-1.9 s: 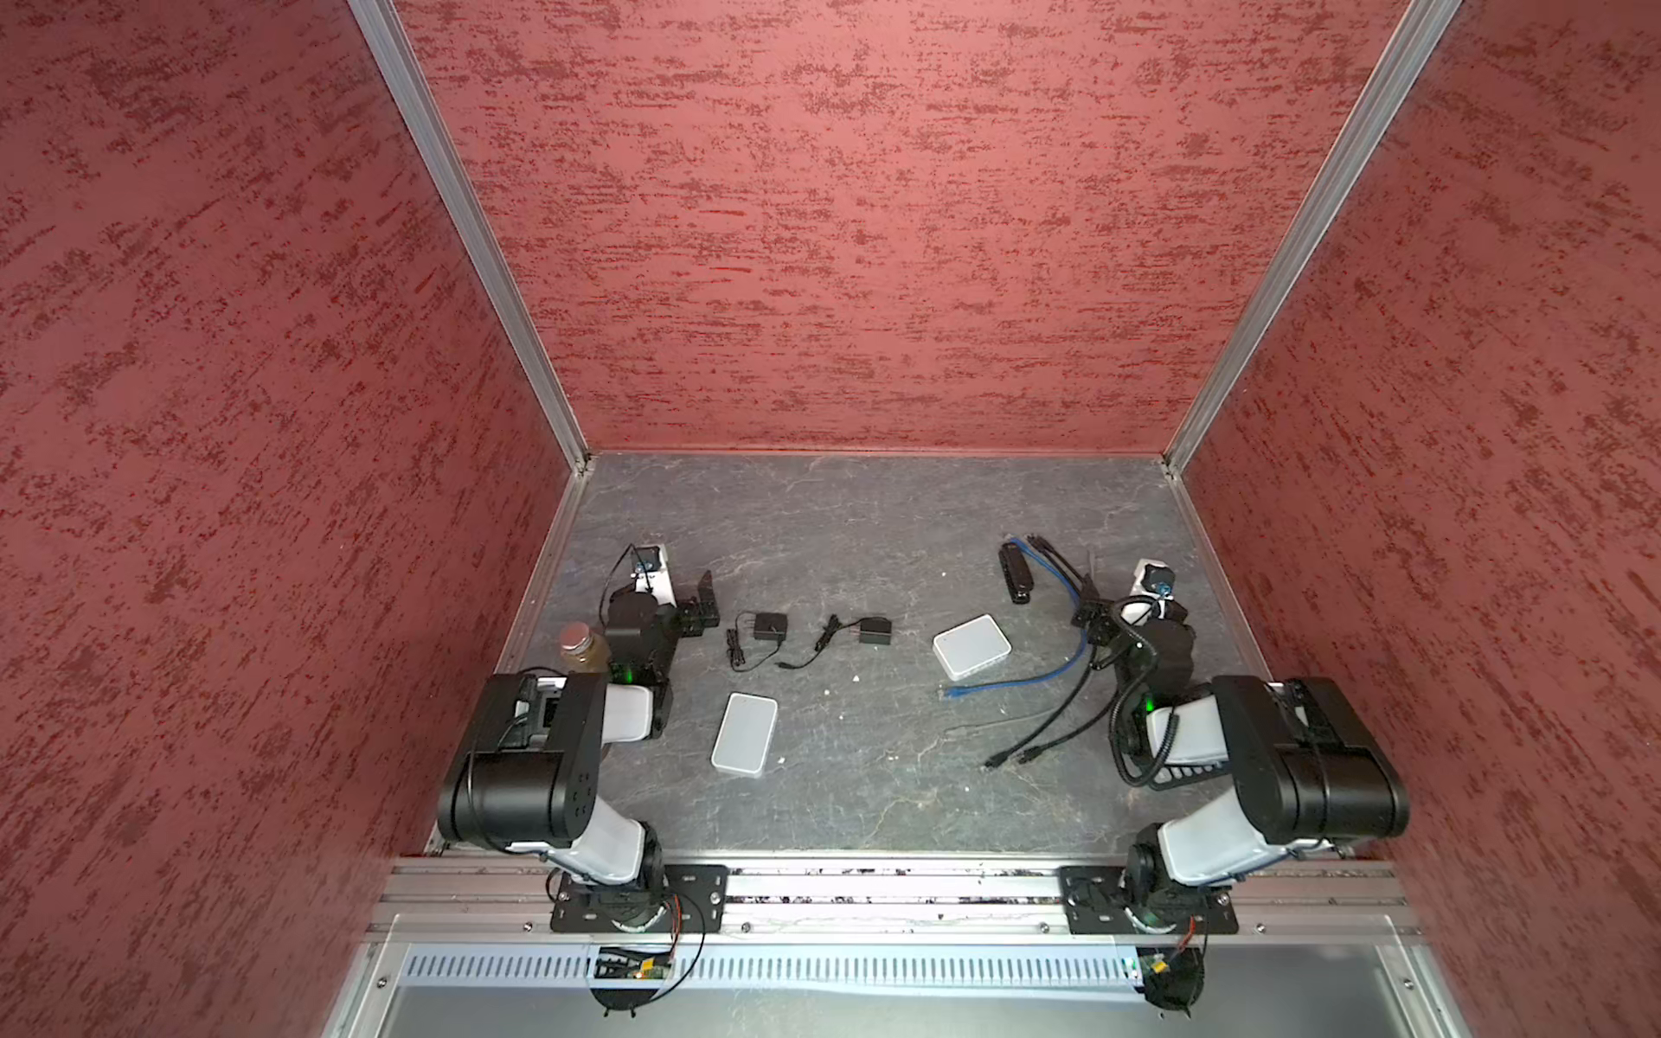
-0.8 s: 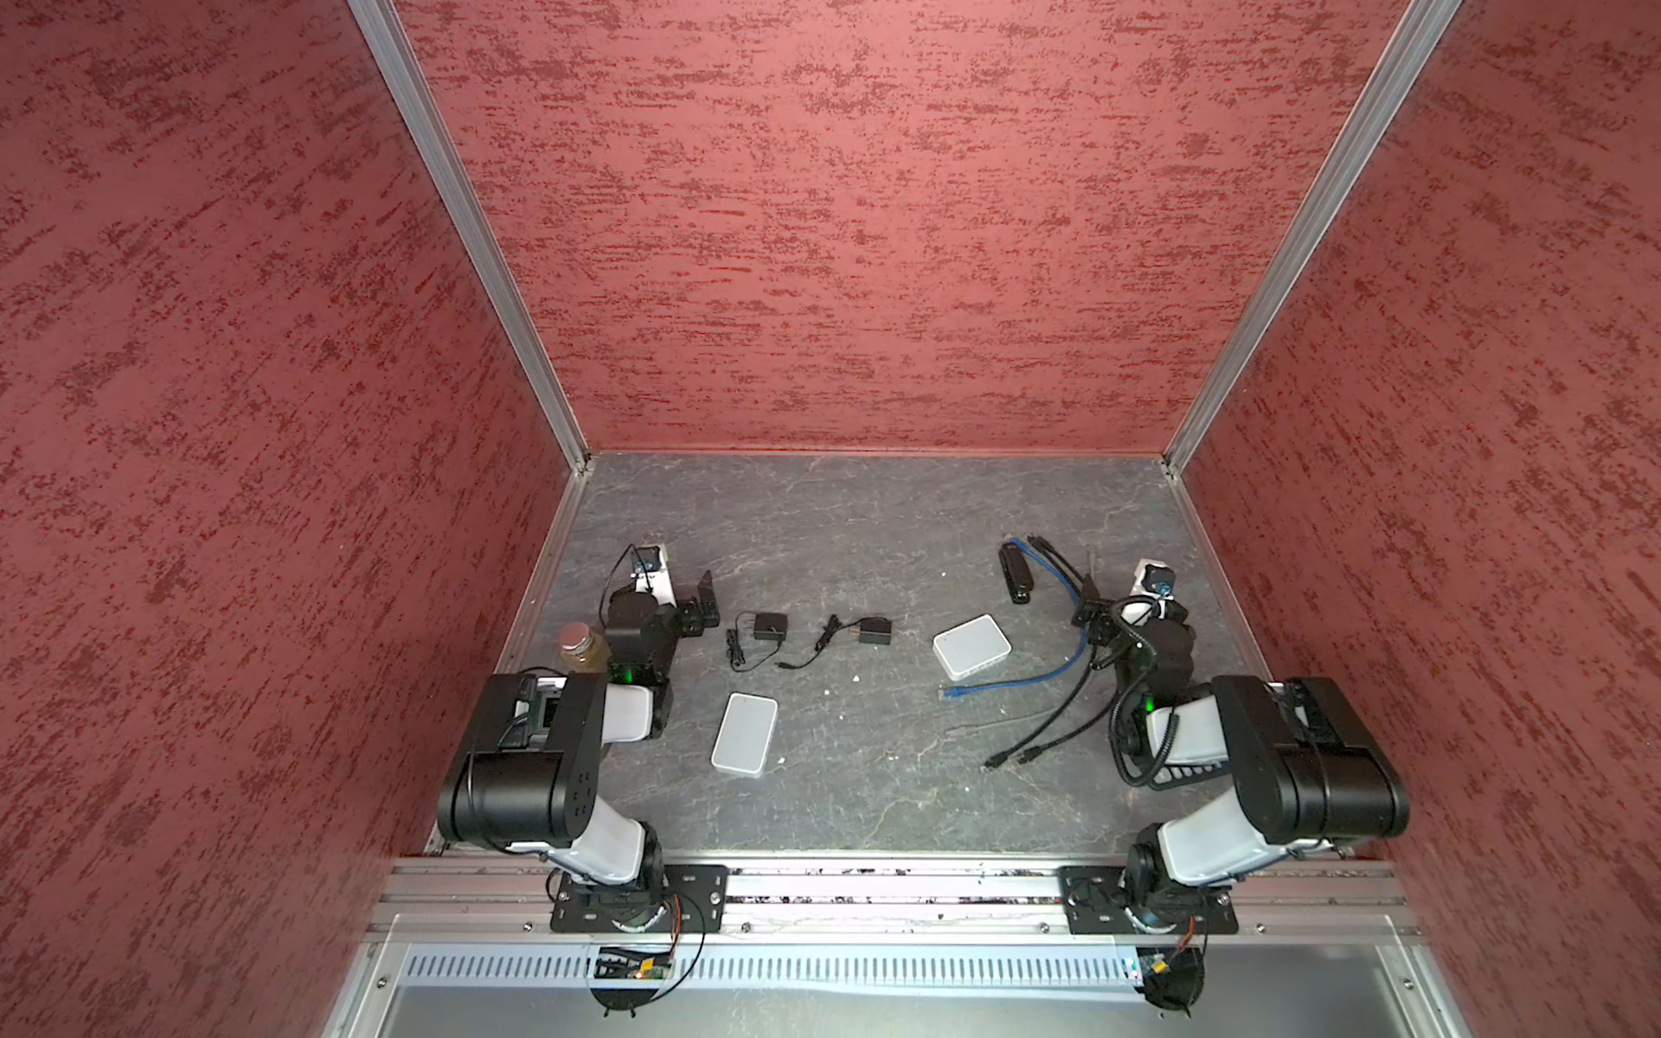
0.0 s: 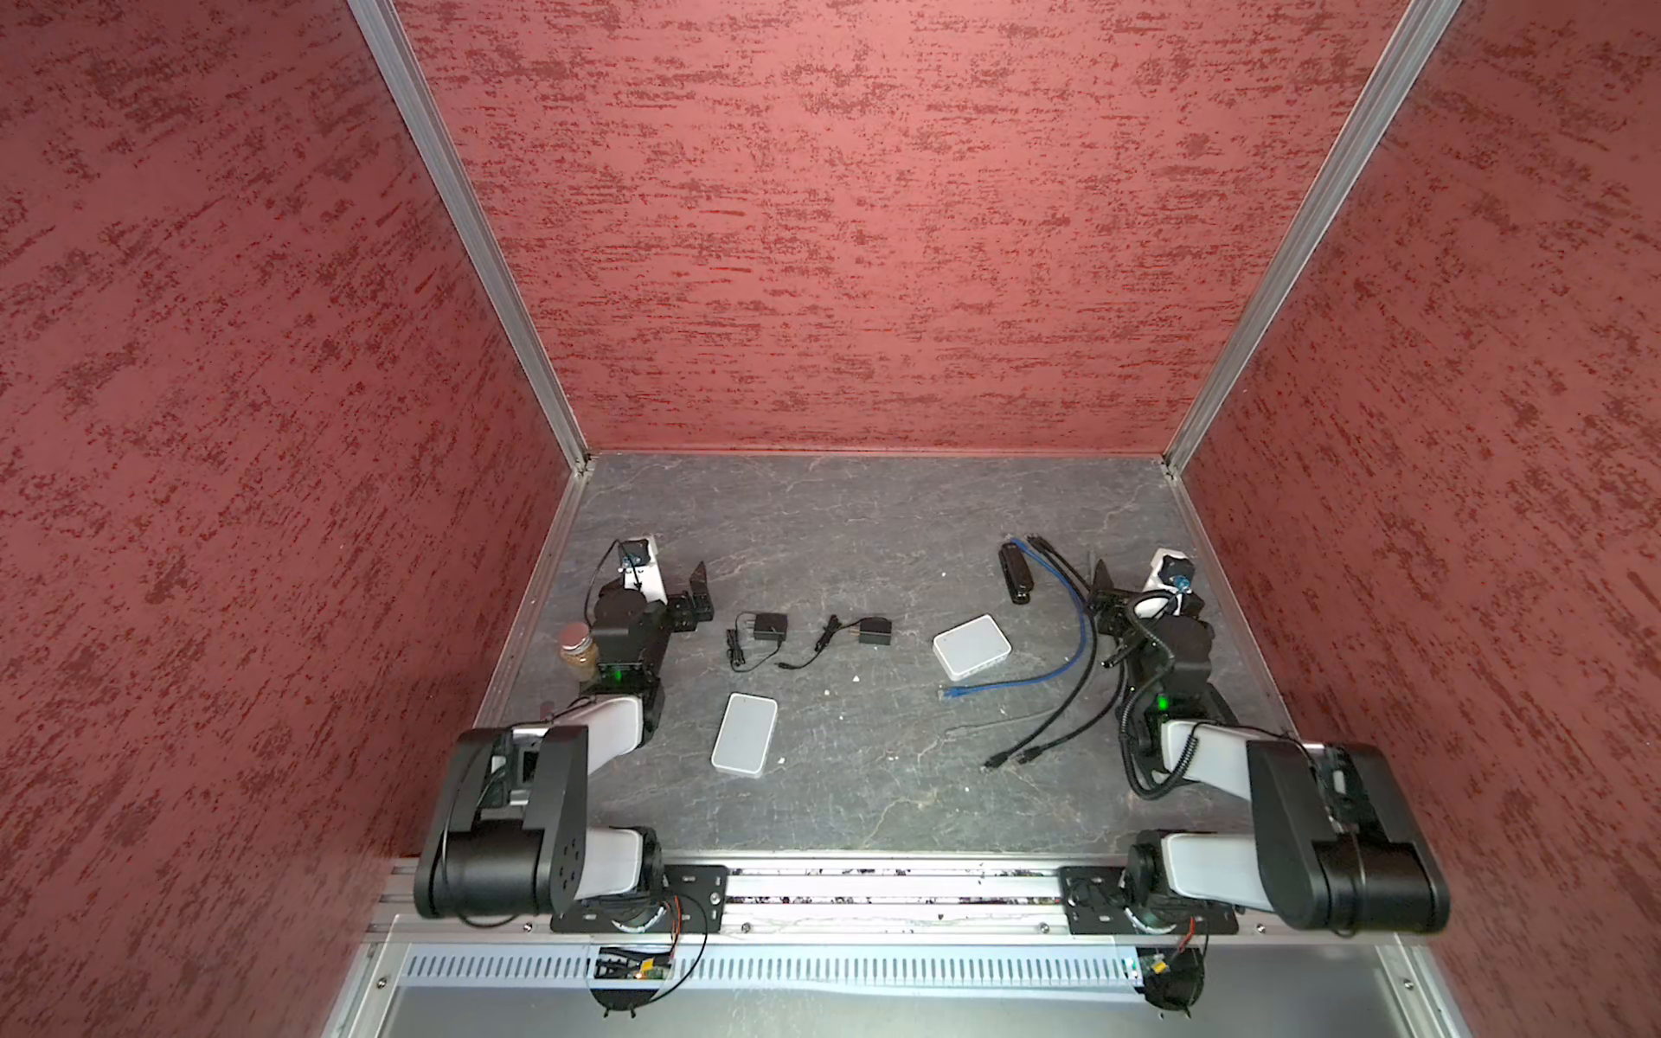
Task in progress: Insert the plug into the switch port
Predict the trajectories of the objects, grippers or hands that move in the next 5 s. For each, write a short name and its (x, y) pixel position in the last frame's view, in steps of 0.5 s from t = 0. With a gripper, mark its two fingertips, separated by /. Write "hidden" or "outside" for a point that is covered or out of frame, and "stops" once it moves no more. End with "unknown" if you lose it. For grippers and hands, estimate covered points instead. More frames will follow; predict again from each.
robot's left gripper: (638, 570)/(701, 565) (674, 564)/(737, 558) (758, 613)/(821, 621) (795, 623)/(857, 633) (812, 620)/(873, 627) (797, 630)/(856, 632) (775, 656)/(819, 664) (789, 657)/(819, 666) (808, 650)/(817, 654) (843, 628)/(844, 628) (881, 604)/(883, 604)
robot's right gripper: (1106, 563)/(1171, 576) (1105, 544)/(1169, 564) (1054, 584)/(1111, 603) (1032, 604)/(1086, 624) (1023, 617)/(1076, 637) (979, 630)/(1024, 639) (927, 634)/(967, 636) (921, 633)/(961, 635) (920, 634)/(960, 636) (920, 639)/(958, 637) (907, 633)/(933, 631)

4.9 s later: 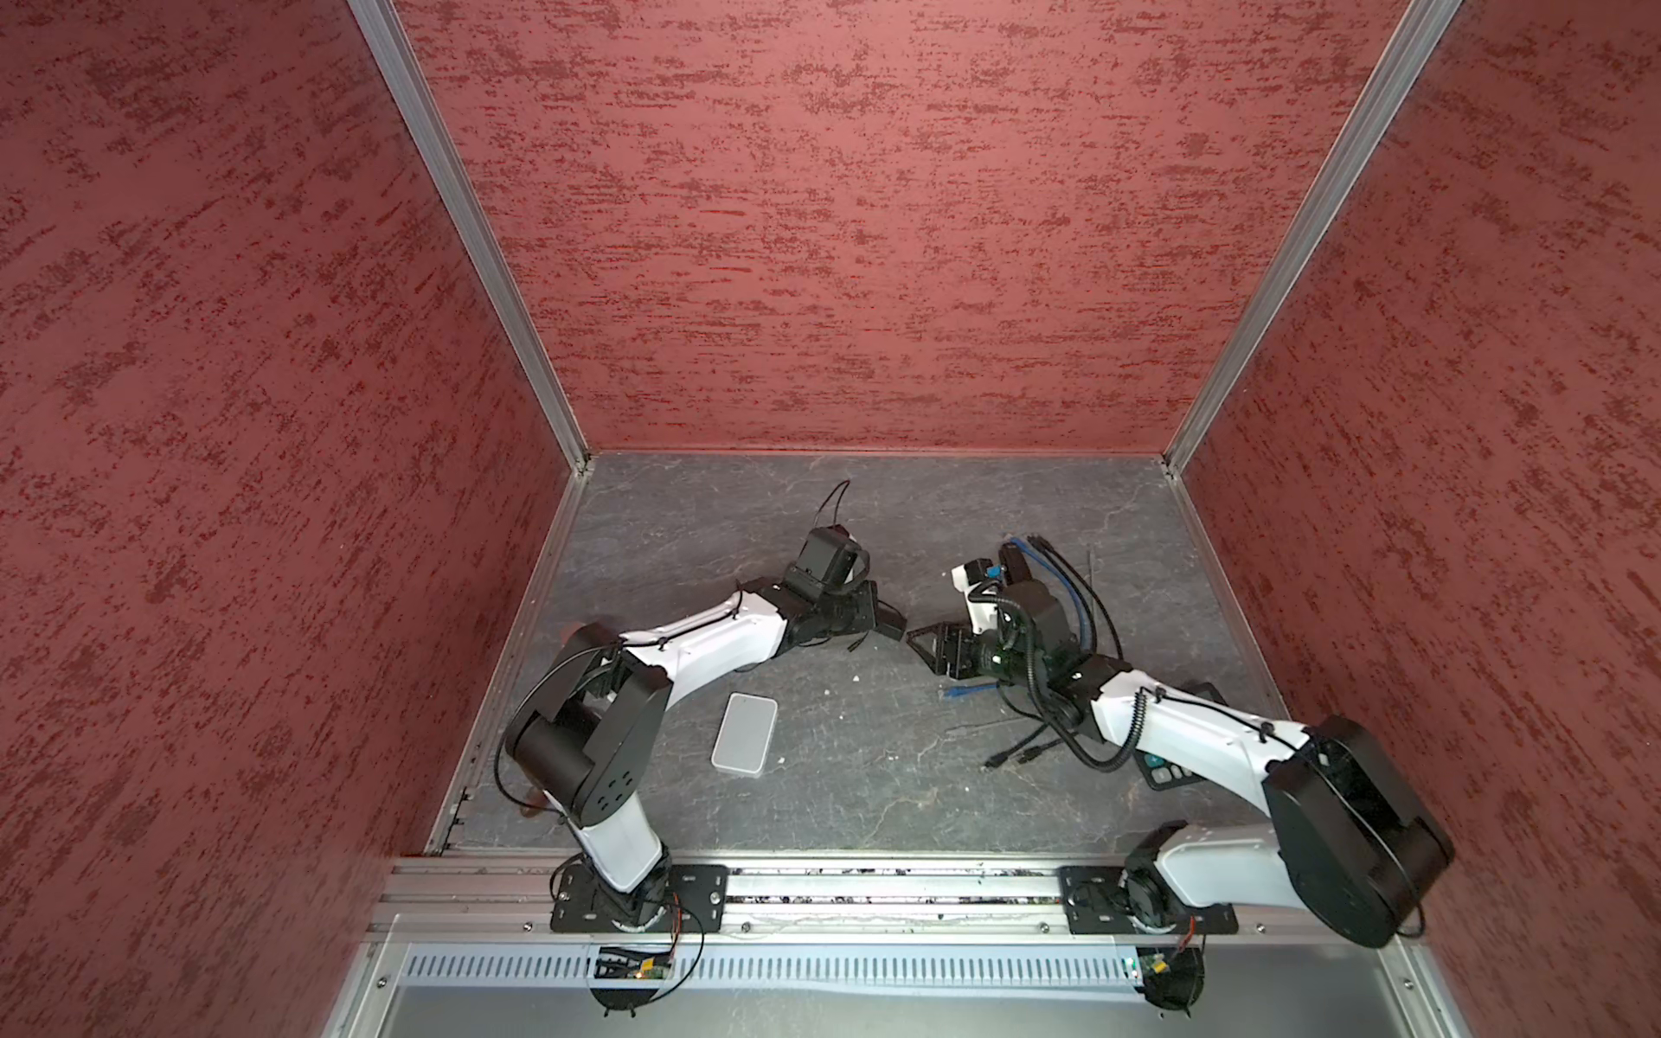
robot's left gripper: (871, 610)/(873, 610) (893, 593)/(895, 592) (894, 593)/(895, 592) (893, 595)/(894, 595) (894, 594)/(895, 593) (894, 594)/(895, 594) (842, 608)/(896, 592) (769, 635)/(833, 633) (721, 707)/(790, 706) (711, 743)/(780, 741) (719, 741)/(779, 739)
robot's right gripper: (909, 636)/(938, 633) (904, 638)/(922, 637) (893, 640)/(910, 639) (883, 624)/(897, 624) (882, 623)/(891, 622) (882, 621)/(885, 621) stops

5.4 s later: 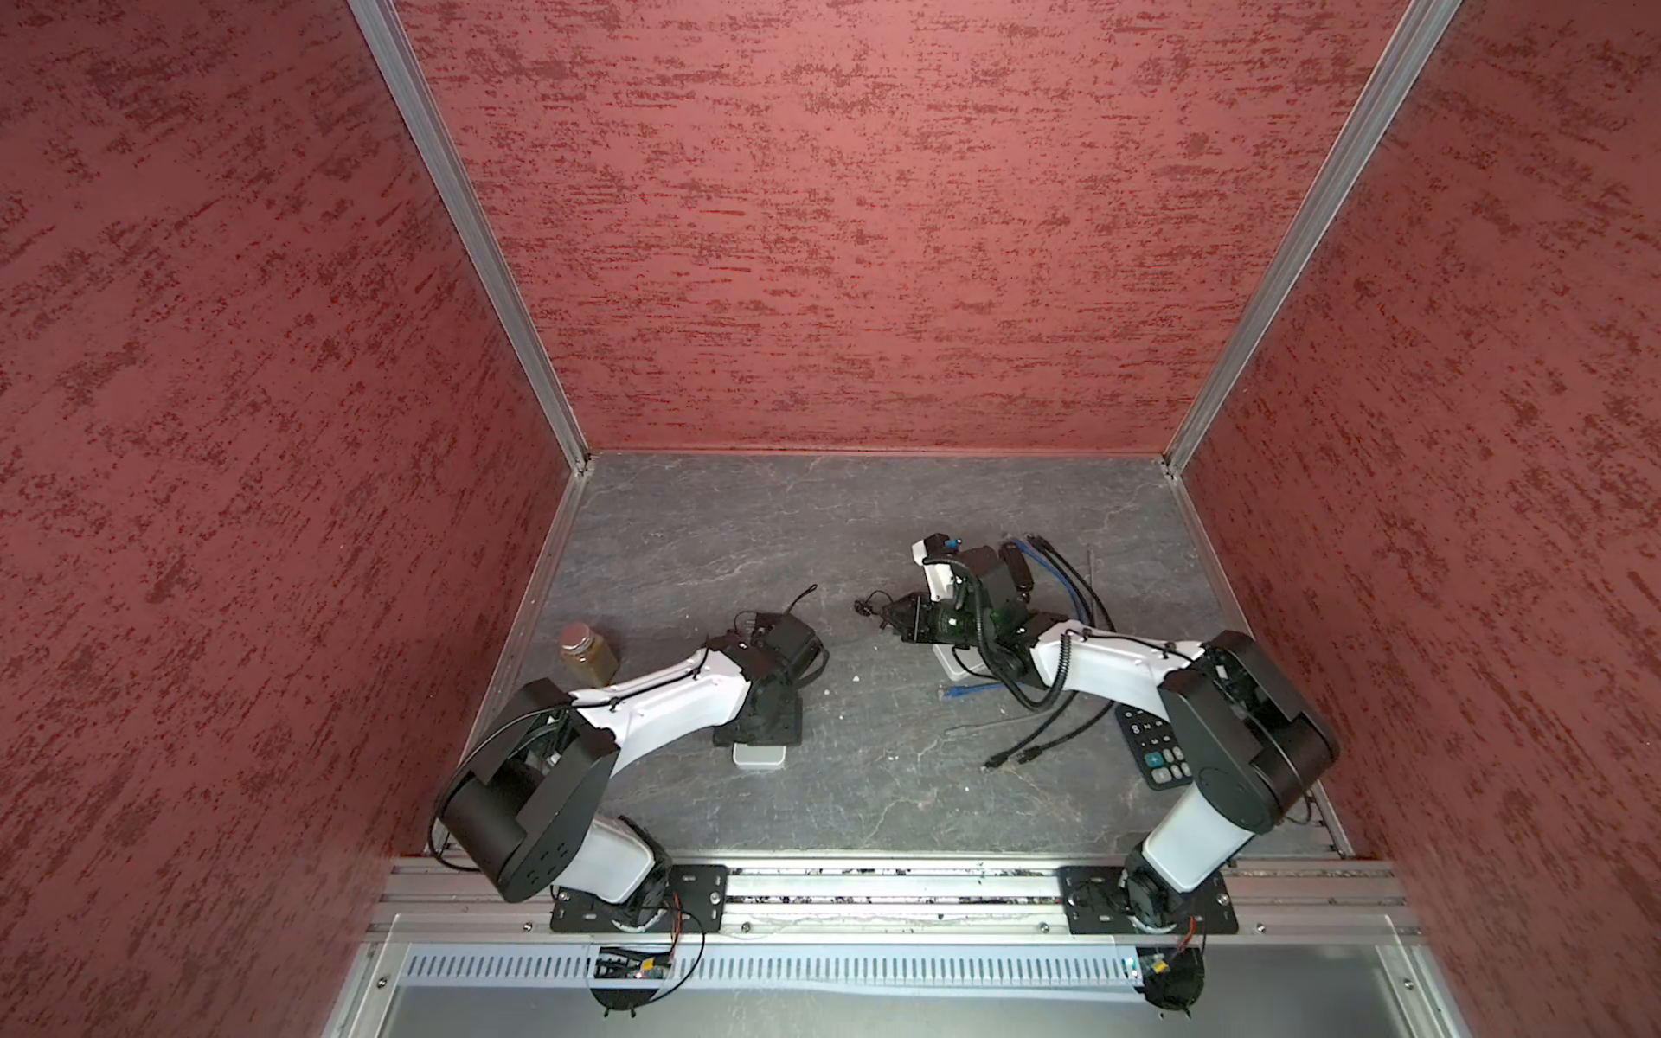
white network switch: (760, 729) (820, 693) (862, 672) (887, 666) (894, 666) (897, 663) (898, 662) (898, 662) (896, 658) (893, 646) (893, 633)
robot's left gripper: (738, 733)/(785, 733) (796, 688)/(840, 701) (843, 651)/(882, 681) (870, 649)/(903, 687) (878, 646)/(909, 686) (880, 643)/(911, 682) (878, 640)/(910, 677) (880, 643)/(911, 681) (878, 641)/(911, 677) (875, 629)/(908, 665) (878, 610)/(912, 645)
robot's right gripper: (885, 609)/(887, 610) (887, 605)/(889, 605) (898, 594)/(900, 594) (912, 584)/(914, 584) (913, 605)/(915, 605) (919, 608)/(921, 607) (918, 620)/(920, 619) (913, 618)/(915, 618) (908, 615)/(910, 614) (903, 603)/(905, 602) (905, 587)/(907, 586)

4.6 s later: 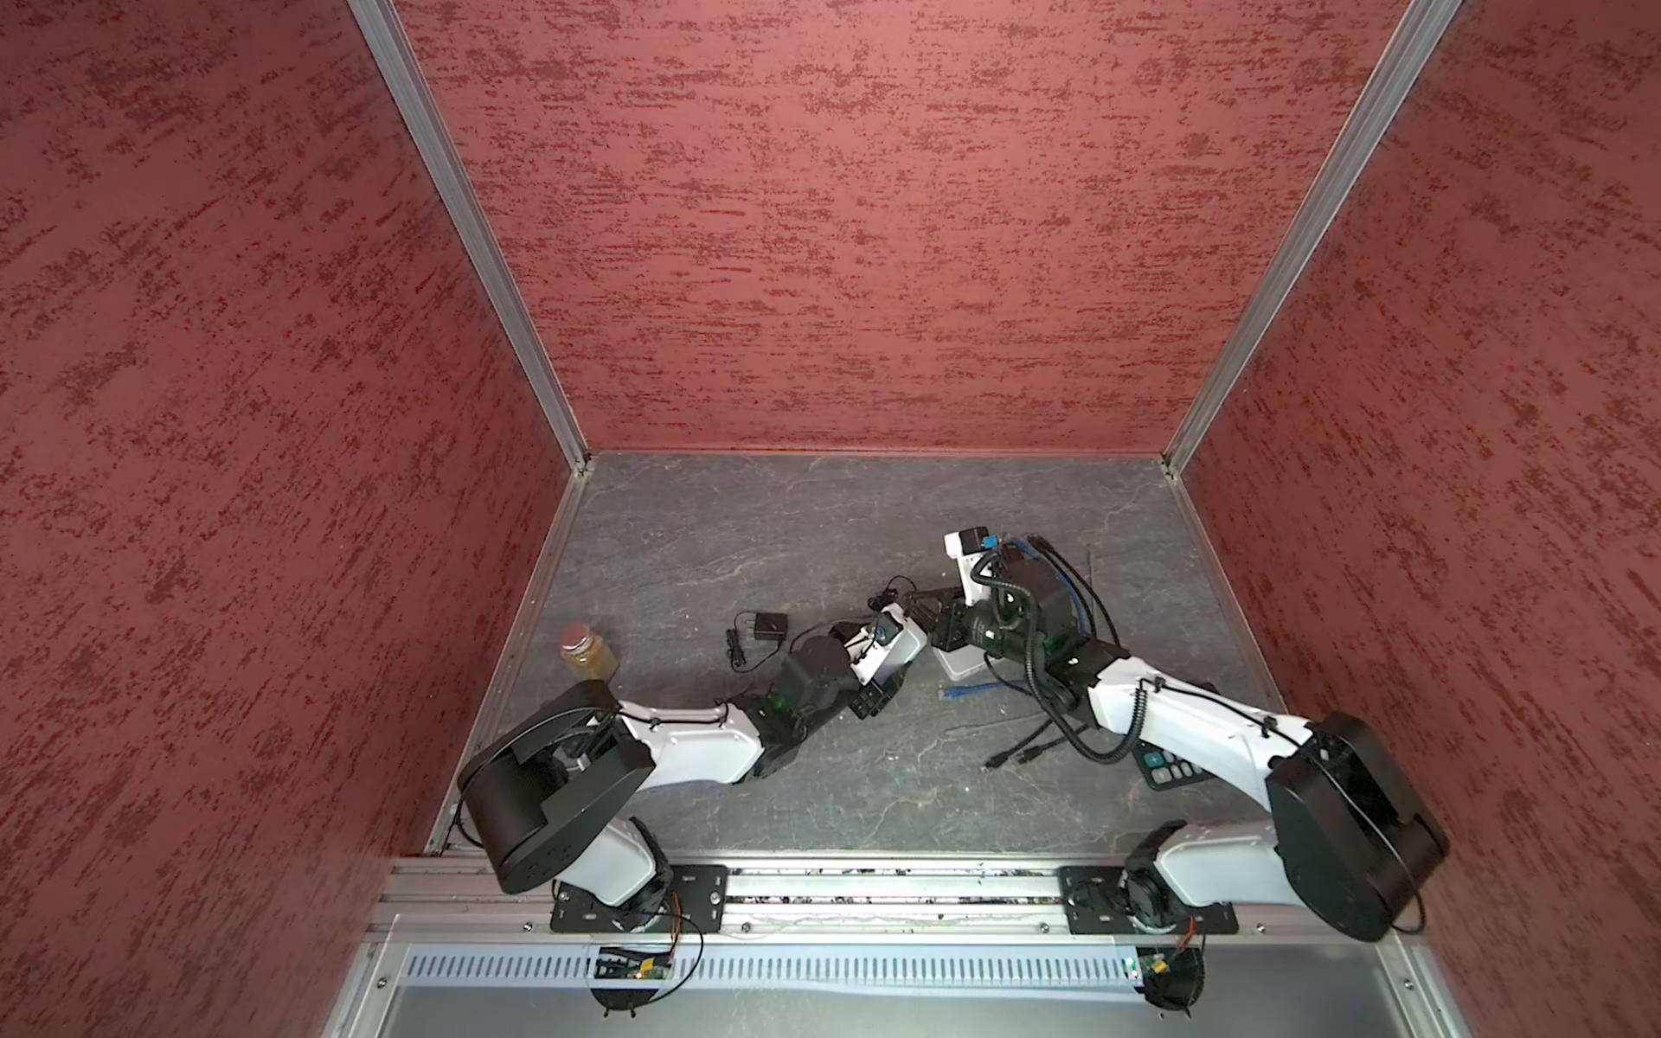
white network switch: (893, 644) (893, 631) (891, 627) (890, 623) (884, 634) (872, 652) (853, 681) (840, 699) stops
robot's left gripper: (875, 626)/(909, 662) (879, 607)/(914, 642) (876, 601)/(911, 635) (879, 596)/(914, 629) (880, 593)/(916, 626) (846, 654)/(885, 682) (815, 673)/(858, 691) (808, 691)/(851, 709) (806, 689)/(860, 712) (801, 673)/(861, 697) (812, 653)/(871, 678)
robot's right gripper: (904, 601)/(906, 600) (905, 584)/(907, 583) (903, 579)/(905, 578) (904, 581)/(906, 580) (906, 575)/(908, 575) (881, 623)/(883, 623) (889, 661)/(903, 659) (914, 609)/(942, 600) (933, 577)/(971, 561) (936, 561)/(981, 537) (947, 652)/(979, 610)

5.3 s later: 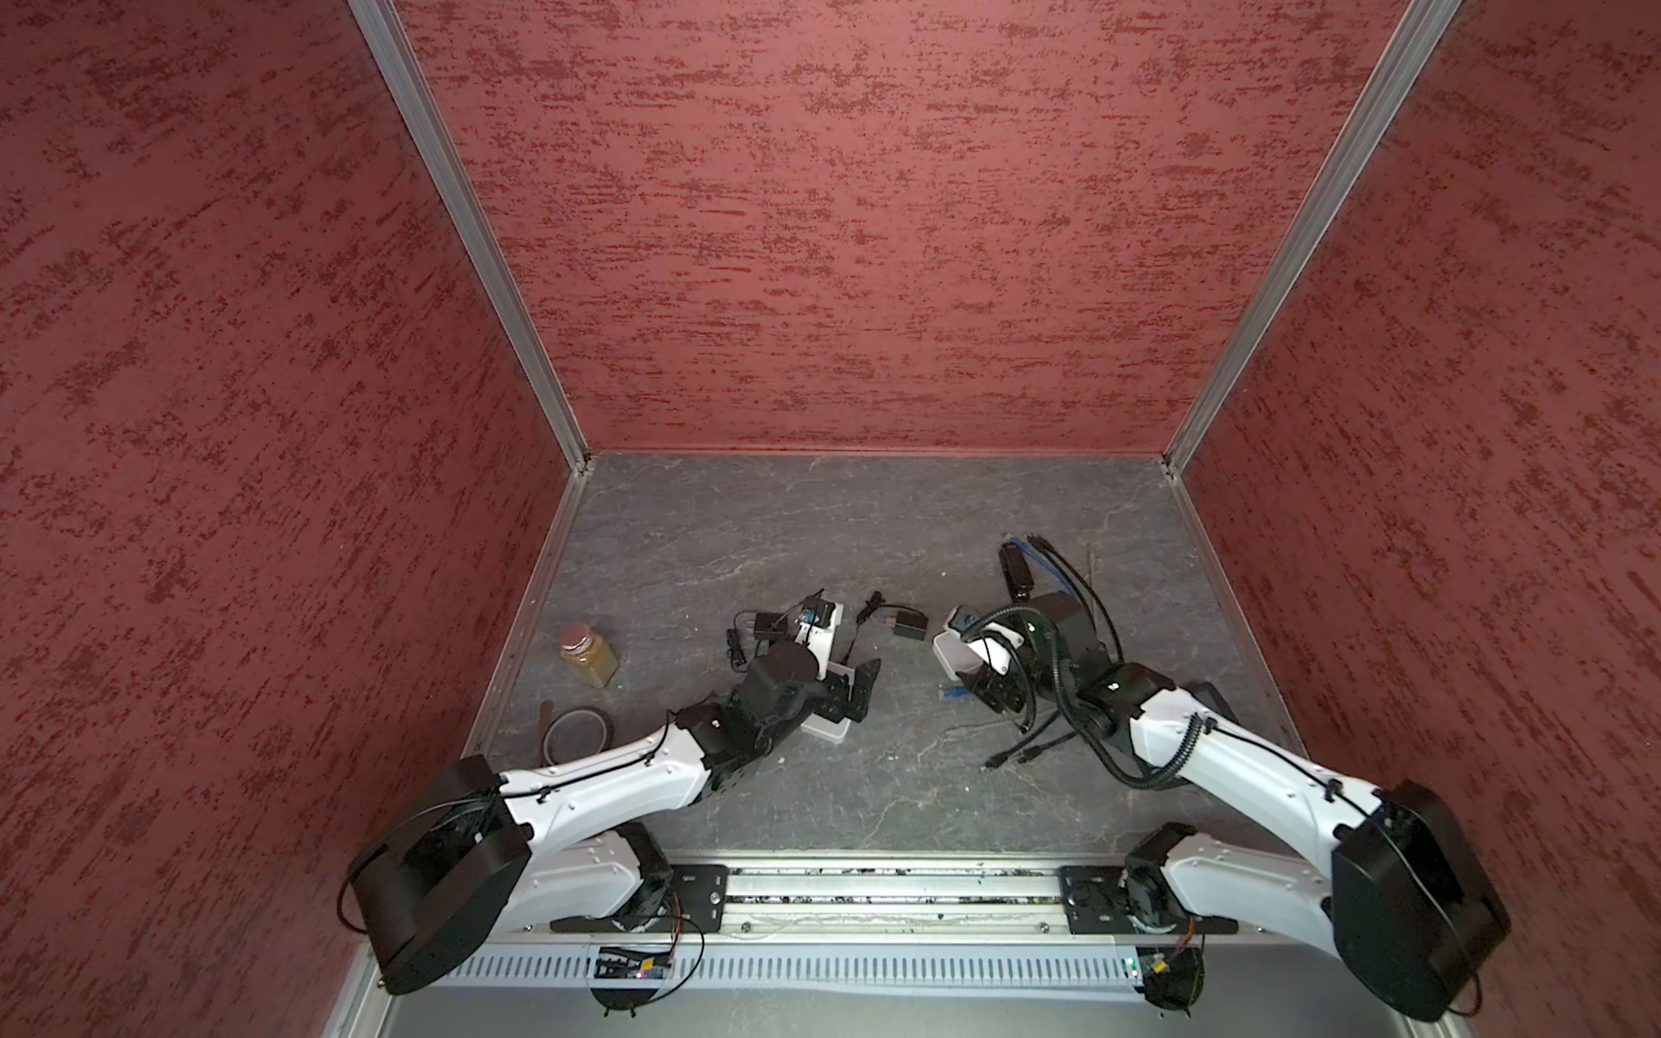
blue ethernet cable: (1054, 638) (1054, 638) (1054, 638) (1051, 642) (1046, 648) (1041, 654) (1028, 670) (1007, 688) (1001, 696) stops
robot's left gripper: (818, 639)/(877, 664) (806, 639)/(864, 663) (804, 643)/(862, 667) (803, 643)/(861, 667) (788, 647)/(847, 662) (778, 660)/(837, 667) (776, 661)/(835, 666) (779, 662)/(837, 668) (786, 667)/(842, 673) (802, 672)/(847, 678) (812, 672)/(852, 679)
robot's right gripper: (960, 673)/(986, 626) (969, 699)/(974, 661) (971, 695)/(973, 670) (964, 698)/(965, 682) (957, 695)/(957, 688) (934, 690)/(935, 684) (923, 691)/(925, 685) (893, 697)/(895, 691) (886, 710)/(888, 704) stops

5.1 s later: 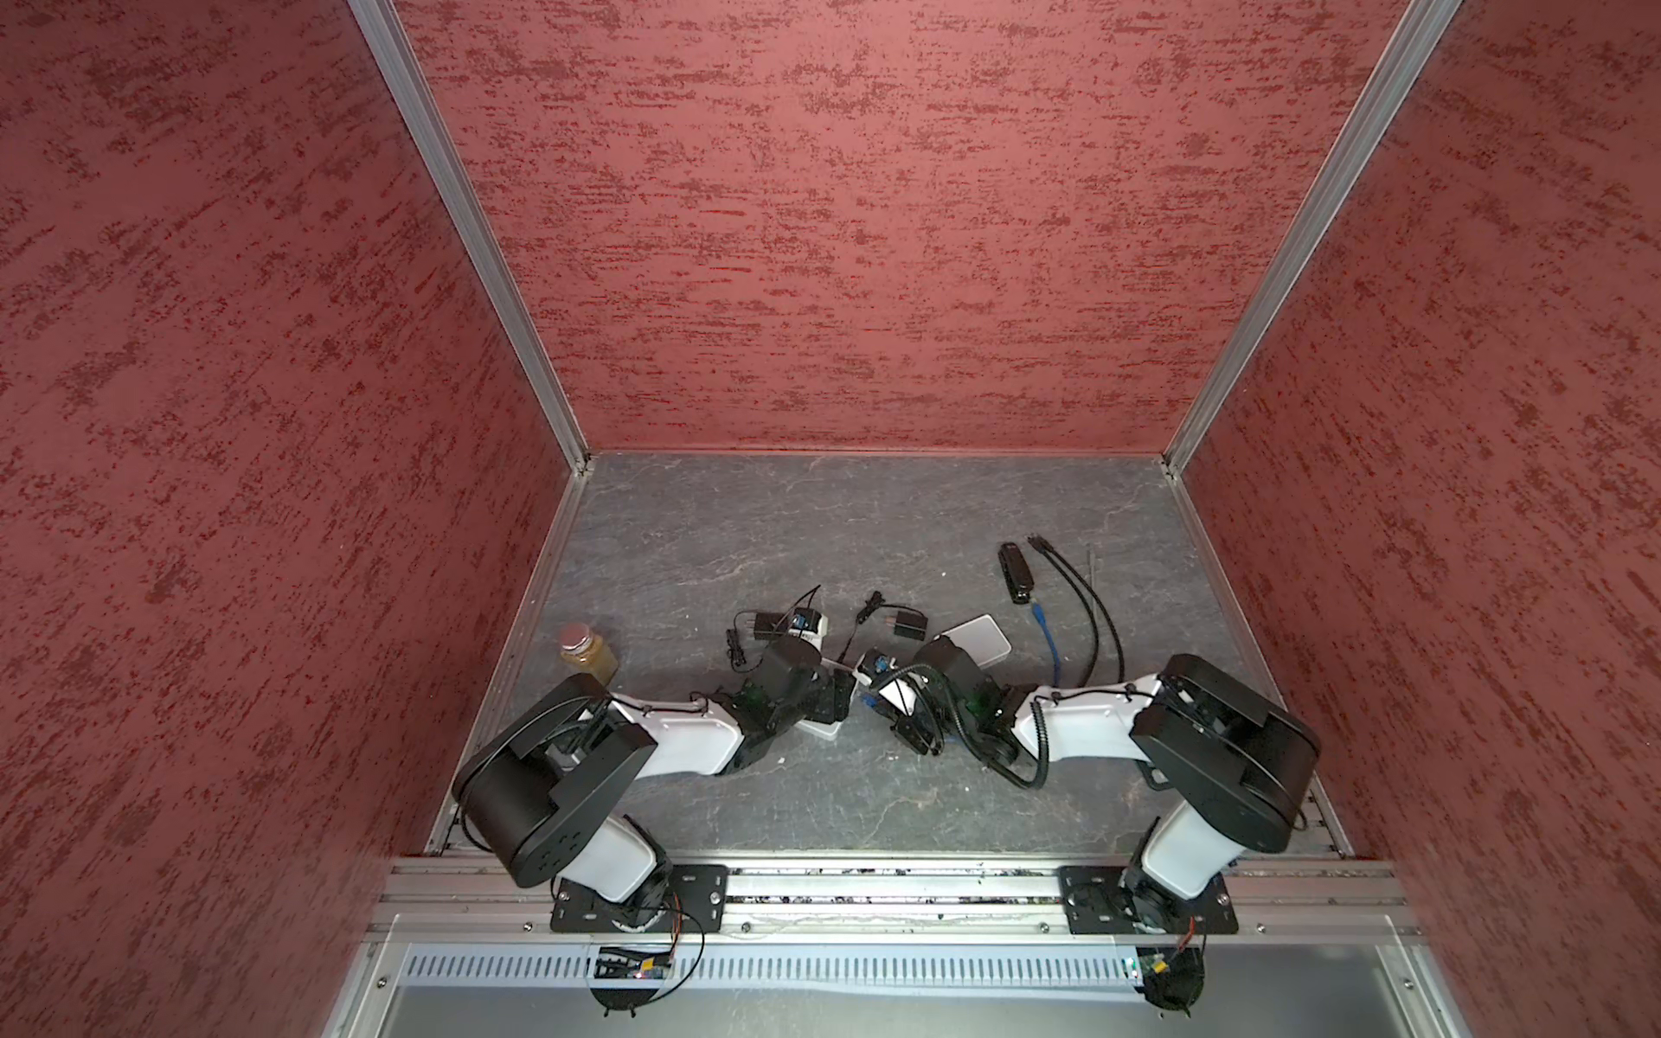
robot's right gripper: (875, 708)/(878, 702) (873, 714)/(875, 708) (875, 707)/(877, 701) (869, 707)/(872, 701) (868, 699)/(871, 694) (867, 697)/(870, 691) (863, 689)/(866, 683) (860, 682)/(863, 676) (860, 678)/(862, 672) (859, 676)/(862, 670) (863, 695)/(865, 689)

